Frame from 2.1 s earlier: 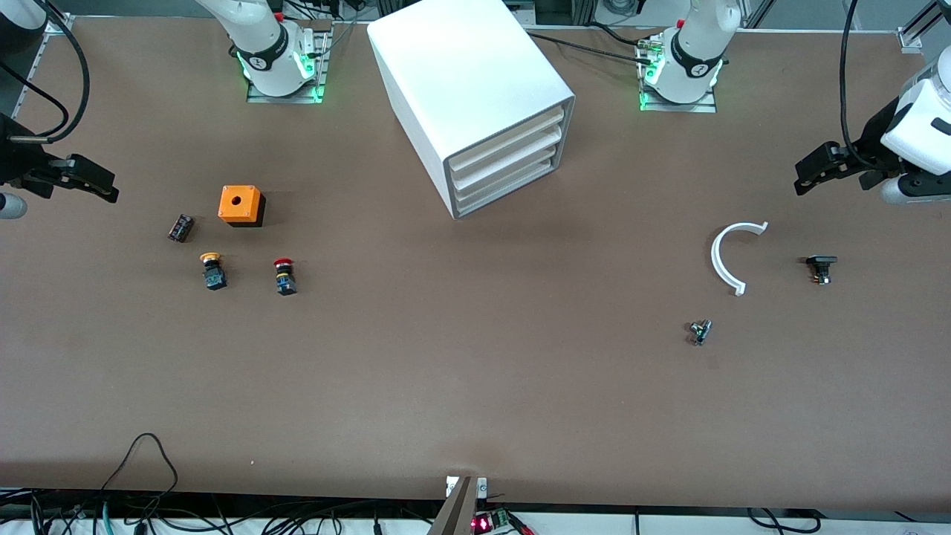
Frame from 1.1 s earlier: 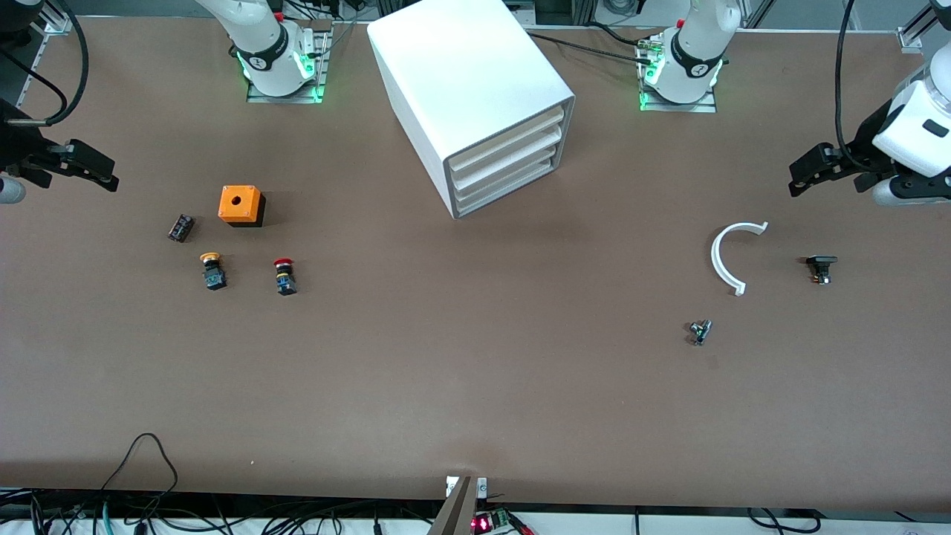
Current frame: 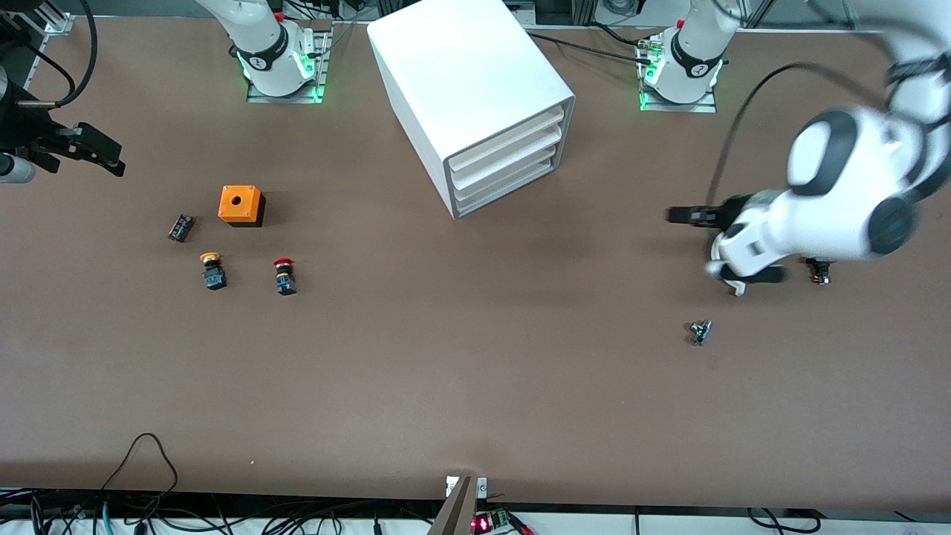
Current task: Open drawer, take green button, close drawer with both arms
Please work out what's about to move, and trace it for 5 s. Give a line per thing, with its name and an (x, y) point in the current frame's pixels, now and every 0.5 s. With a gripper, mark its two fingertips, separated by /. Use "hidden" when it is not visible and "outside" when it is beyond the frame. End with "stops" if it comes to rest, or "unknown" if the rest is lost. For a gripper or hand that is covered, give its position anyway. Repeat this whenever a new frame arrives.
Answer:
white drawer: (483, 147) (483, 147) (483, 147) (483, 147) (495, 163) (529, 206) stops
robot's left gripper: (663, 214)/(704, 217) (549, 199)/(579, 202) (513, 173)/(538, 176) (512, 165)/(529, 167) (532, 191)/(543, 192) (569, 246)/(584, 245) (660, 276)/(682, 276) (801, 206)/(846, 215) (832, 199)/(889, 204) (830, 207)/(888, 212) (823, 207)/(881, 213)
robot's right gripper: (59, 168)/(119, 171) (69, 174)/(128, 177) (134, 202)/(189, 199) (157, 213)/(210, 209) (203, 236)/(254, 227) (298, 250)/(347, 230) (425, 248)/(462, 214) (479, 249)/(488, 204) (514, 226)/(510, 185) (530, 227)/(524, 188) (531, 224)/(524, 186)

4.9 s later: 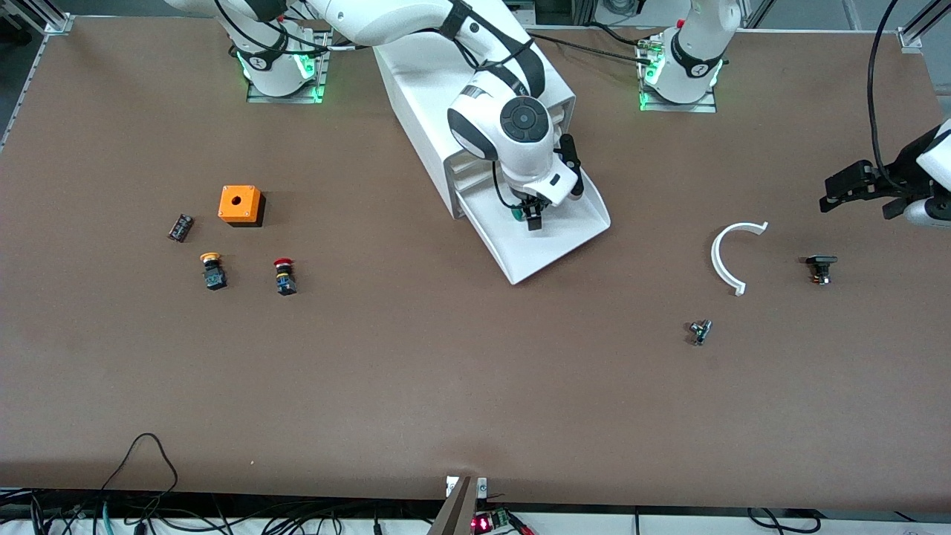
green push button: (529, 205) (529, 205) (530, 206) (532, 211) (498, 240) (426, 284) (356, 288) (349, 284) (348, 276) stops
white drawer: (532, 210) (532, 210) (532, 210) (532, 210) (532, 210) (532, 210) (527, 204) (502, 172) (483, 147) stops
robot's left gripper: (824, 207)/(882, 213) (823, 207)/(881, 213) (825, 207)/(883, 213) (825, 208)/(884, 215) (802, 232)/(857, 235) (633, 289)/(672, 274) (561, 282)/(592, 263) (515, 222)/(549, 210) (494, 192)/(530, 184) (612, 272)/(652, 260) (742, 203)/(796, 200)
robot's right gripper: (532, 223)/(525, 186) (530, 223)/(523, 188) (531, 220)/(526, 200) (533, 223)/(530, 206) (502, 248)/(501, 228) (412, 296)/(424, 276) (339, 311)/(359, 301) (333, 290)/(352, 288) (337, 278)/(355, 278) (323, 272)/(357, 277) (280, 268)/(325, 279)

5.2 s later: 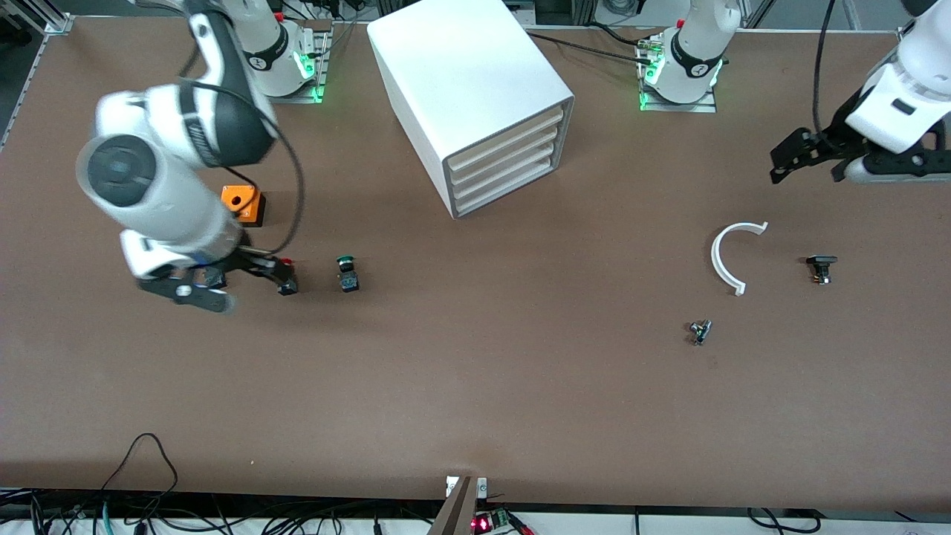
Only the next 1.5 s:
robot's right gripper: (232, 265)/(280, 280) (107, 242)/(155, 264) (42, 210)/(102, 213) (57, 188)/(115, 191)

